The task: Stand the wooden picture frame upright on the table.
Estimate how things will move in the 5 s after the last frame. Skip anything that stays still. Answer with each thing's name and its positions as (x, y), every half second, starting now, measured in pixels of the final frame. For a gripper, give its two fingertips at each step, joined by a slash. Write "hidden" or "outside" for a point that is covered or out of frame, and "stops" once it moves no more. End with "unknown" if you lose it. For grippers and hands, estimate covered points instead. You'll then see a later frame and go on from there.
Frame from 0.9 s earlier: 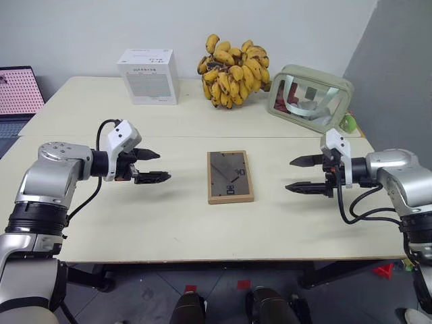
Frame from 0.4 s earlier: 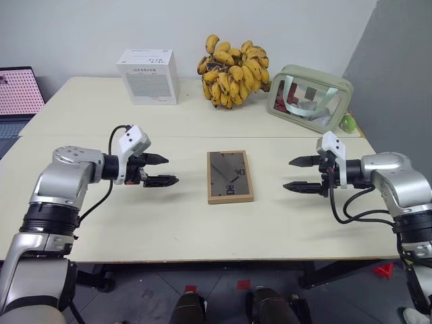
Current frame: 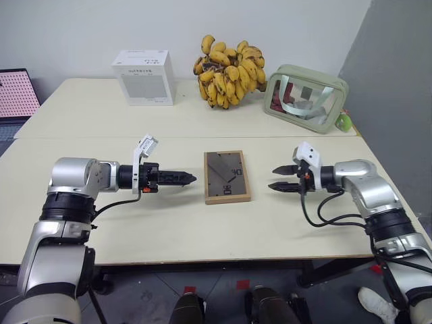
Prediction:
wooden picture frame: (228, 177) (228, 177) (226, 174) (224, 172) (230, 148) (226, 136) (223, 136) (228, 147) (236, 156) (243, 161) (244, 159)
left gripper: (192, 177)/(197, 179) (203, 184)/(207, 182) (213, 186)/(218, 184) (223, 188)/(228, 185) (221, 170)/(225, 166) (219, 161)/(222, 157) (215, 161)/(219, 157) (216, 166)/(220, 162) (223, 169)/(228, 165) (230, 172)/(235, 167) (222, 168)/(227, 163)
right gripper: (272, 171)/(268, 186) (254, 182)/(254, 184) (249, 182)/(249, 182) (244, 181)/(245, 180) (254, 147)/(252, 153) (246, 125)/(235, 138) (234, 127)/(222, 144) (263, 134)/(252, 157) (272, 135)/(266, 163) (257, 134)/(260, 161) (254, 144)/(257, 156)

